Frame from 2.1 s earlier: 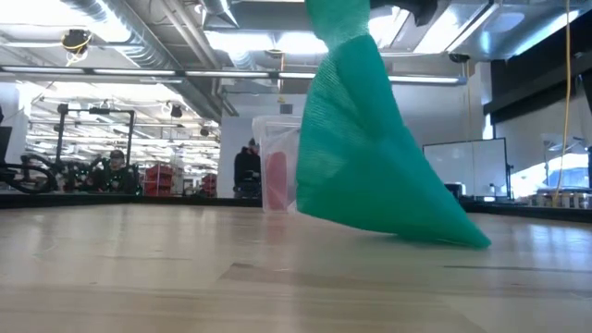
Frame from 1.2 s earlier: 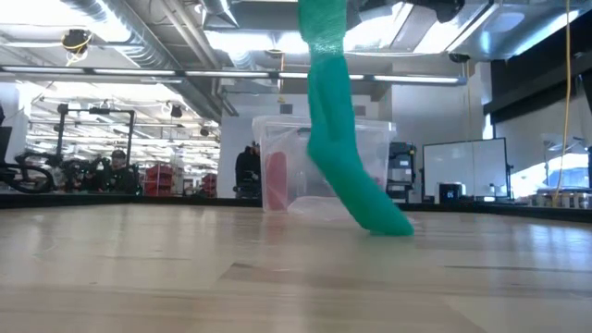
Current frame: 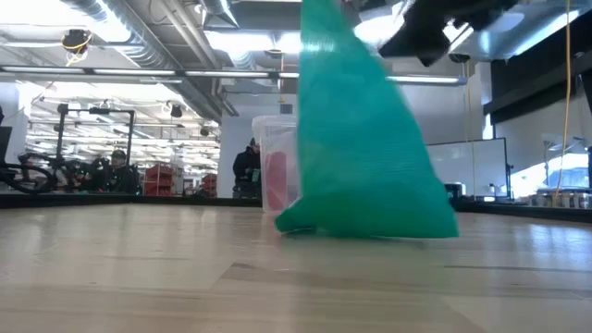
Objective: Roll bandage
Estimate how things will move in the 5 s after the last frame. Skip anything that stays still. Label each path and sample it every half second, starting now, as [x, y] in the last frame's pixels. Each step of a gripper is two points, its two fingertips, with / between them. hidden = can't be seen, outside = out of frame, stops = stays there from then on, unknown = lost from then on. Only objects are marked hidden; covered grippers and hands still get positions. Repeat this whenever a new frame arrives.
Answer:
green bandage: [356, 134] [348, 146] [341, 157] [349, 148] [352, 142] [383, 127] [428, 116] [454, 116] [475, 69] [435, 53] [403, 40]
robot's right gripper: [398, 24]/[378, 55] [466, 57]/[437, 76] outside outside [344, 22]/[351, 45] outside outside outside outside outside outside

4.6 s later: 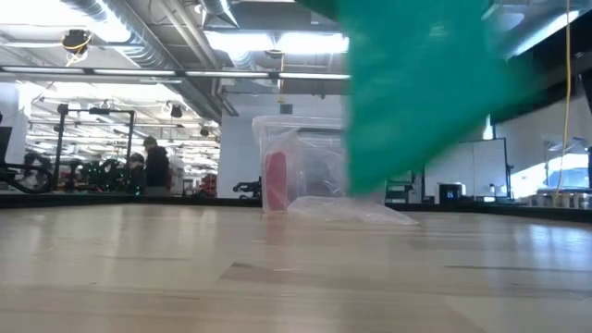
green bandage: [421, 60] [399, 34] [376, 9] [415, 19] [439, 105] [442, 125] [442, 127] [450, 133] [449, 133] [443, 134] [425, 145]
robot's left gripper: outside outside outside outside [352, 28]/[353, 27] [354, 45]/[355, 43] [355, 45]/[356, 44] [353, 46]/[354, 45] [354, 44]/[355, 42] [354, 43]/[356, 42] [327, 86]/[328, 85]
robot's right gripper: outside outside outside/[355, 0] [372, 49]/[368, 71] [408, 107]/[402, 120] [458, 95]/[439, 110] [439, 41]/[430, 56] [433, 73]/[427, 83] [456, 27]/[432, 68] [438, 19]/[417, 58] outside/[408, 18]

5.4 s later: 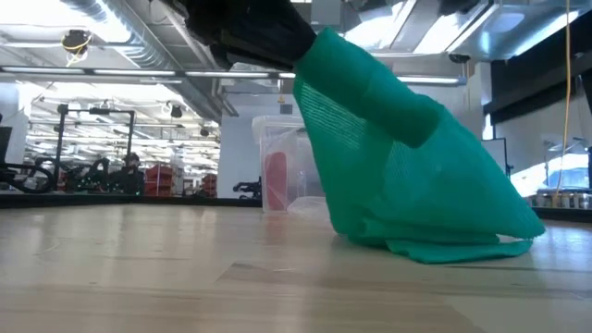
green bandage: [402, 157] [402, 157] [402, 157] [402, 155] [421, 79] [404, 100] [386, 121] [416, 135] [476, 143] [504, 120] [500, 119]
robot's left gripper: [332, 75]/[333, 74] [333, 74]/[334, 73] [333, 74]/[334, 73] [334, 74]/[335, 73] [317, 49]/[318, 47] outside outside outside outside outside outside
robot's right gripper: outside/[444, 12] outside/[557, 68] [561, 190]/[493, 174] [476, 192]/[467, 187] [498, 23]/[498, 23] [505, 16]/[500, 25] outside/[540, 33] outside outside outside outside

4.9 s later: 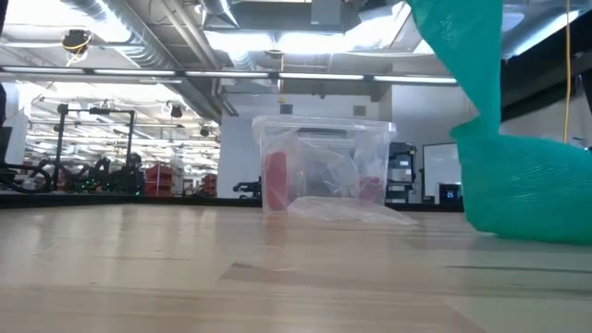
green bandage: [500, 120] [504, 112] [528, 103] [526, 98] [520, 94] [520, 93] [538, 101] [481, 126] [492, 103] [419, 80] [368, 41]

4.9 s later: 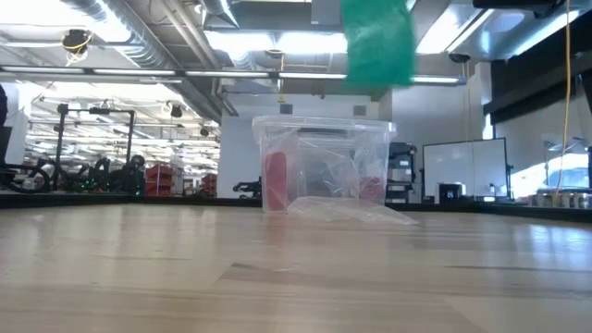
green bandage: [377, 32] [344, 65] [378, 82] [397, 93] [397, 93] [398, 96] [400, 106] [375, 111] [393, 111] [396, 111] [420, 108]
robot's right gripper: outside/[475, 2] outside/[440, 4] [443, 29]/[432, 51] outside/[436, 26] [388, 16]/[386, 35] [384, 80]/[384, 81] [396, 8]/[391, 23] outside outside outside outside

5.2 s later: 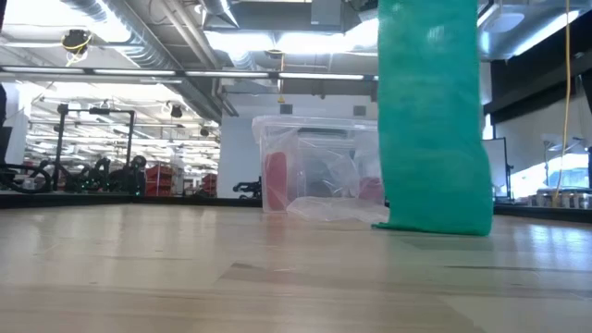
green bandage: [430, 106] [438, 113] [458, 125] [455, 125] [444, 120] [432, 116] [421, 111] [425, 111] [450, 105] [495, 93] hidden

